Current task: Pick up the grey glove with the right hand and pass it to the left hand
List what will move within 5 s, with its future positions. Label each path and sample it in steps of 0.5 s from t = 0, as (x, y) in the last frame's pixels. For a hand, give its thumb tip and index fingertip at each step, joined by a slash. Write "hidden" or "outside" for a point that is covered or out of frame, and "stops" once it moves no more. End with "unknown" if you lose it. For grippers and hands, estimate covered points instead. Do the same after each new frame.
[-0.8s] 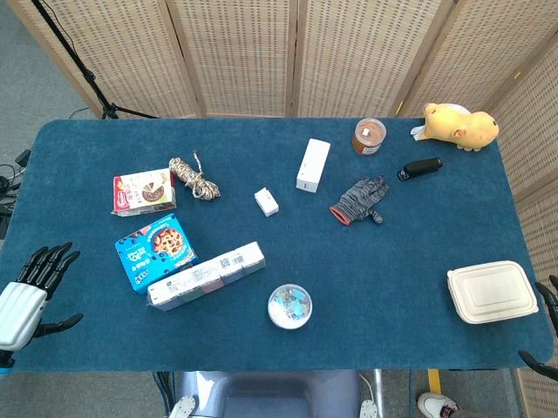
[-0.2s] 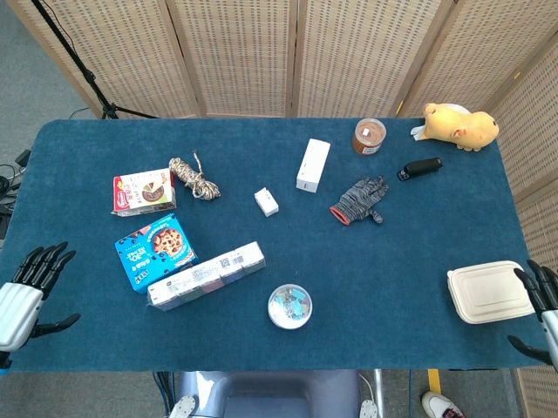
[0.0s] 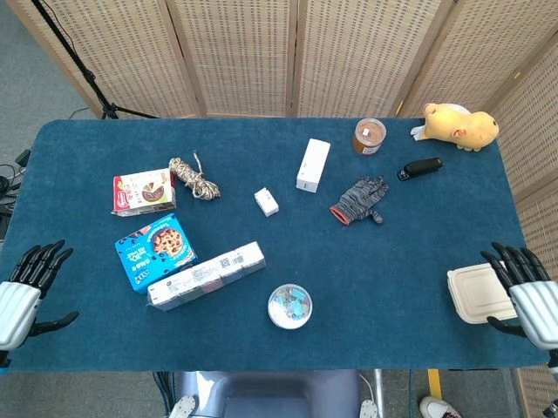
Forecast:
grey knit glove with orange cuff: (360, 200) (360, 200) (360, 200) (360, 200) (359, 201) (359, 208) (361, 211) (347, 222) (326, 237) (300, 250) (290, 257)
left robot hand: (78, 313)/(72, 249) (77, 307)/(69, 243) (76, 302)/(68, 239) (74, 299)/(66, 236) (73, 296)/(63, 233) (74, 297)/(65, 234) (86, 294)/(87, 231) (123, 295)/(143, 238) (163, 300)/(201, 246) (186, 308)/(232, 255) (203, 313)/(245, 260)
right robot hand: (487, 319)/(481, 253) (432, 267)/(413, 211) (400, 239)/(378, 189) (386, 228)/(366, 181) (375, 224)/(358, 183) (370, 218)/(360, 196) (372, 216)/(365, 200) (358, 229)/(353, 212) (338, 245)/(334, 227) (314, 260)/(309, 241) (303, 267)/(299, 247)

